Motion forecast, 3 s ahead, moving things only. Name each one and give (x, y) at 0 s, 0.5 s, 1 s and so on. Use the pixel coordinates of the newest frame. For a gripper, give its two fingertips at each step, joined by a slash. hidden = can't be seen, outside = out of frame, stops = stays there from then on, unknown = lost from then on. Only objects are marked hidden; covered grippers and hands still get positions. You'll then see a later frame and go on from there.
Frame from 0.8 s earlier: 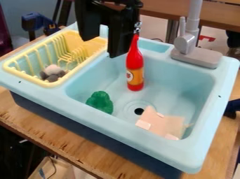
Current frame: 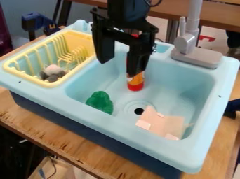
peach folded cloth: (161, 125) (161, 125) (161, 125) (161, 125) (162, 125) (165, 119) (169, 114)
black robot gripper: (105, 62)/(133, 75) (123, 83)/(153, 97) (128, 106)/(159, 120) (135, 122)/(167, 136) (140, 126)/(172, 140) (155, 111)/(181, 127) (162, 91)/(183, 108)

